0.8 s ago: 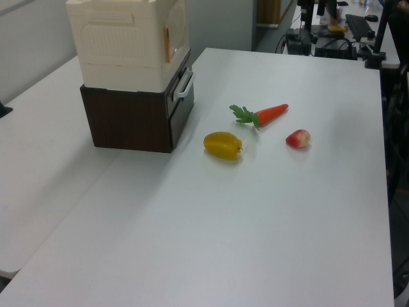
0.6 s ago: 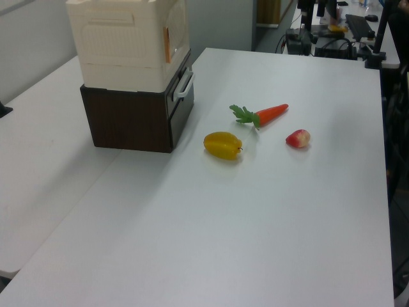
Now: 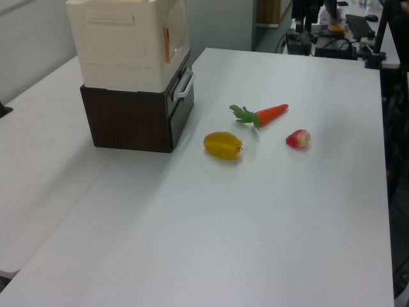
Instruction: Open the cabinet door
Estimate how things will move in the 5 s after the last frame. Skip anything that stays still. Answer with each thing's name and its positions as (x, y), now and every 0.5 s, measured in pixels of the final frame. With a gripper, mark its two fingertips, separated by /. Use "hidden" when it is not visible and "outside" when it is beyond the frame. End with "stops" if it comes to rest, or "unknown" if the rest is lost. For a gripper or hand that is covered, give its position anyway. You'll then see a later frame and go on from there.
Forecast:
cream cabinet door with orange handle: (174, 35) (174, 35) (174, 35) (174, 35) (174, 35) (174, 34) (172, 34) (177, 36) (185, 37) (190, 36) (192, 34)
gripper: (311, 23)/(298, 32) (280, 23)/(268, 32) (223, 39)/(212, 48) (186, 42)/(176, 51) (171, 35)/(161, 43) (163, 44)/(157, 50) (162, 45)/(160, 46) (171, 48)/(169, 49) (200, 55)/(198, 57) (253, 50)/(246, 56) (297, 35)/(289, 40)

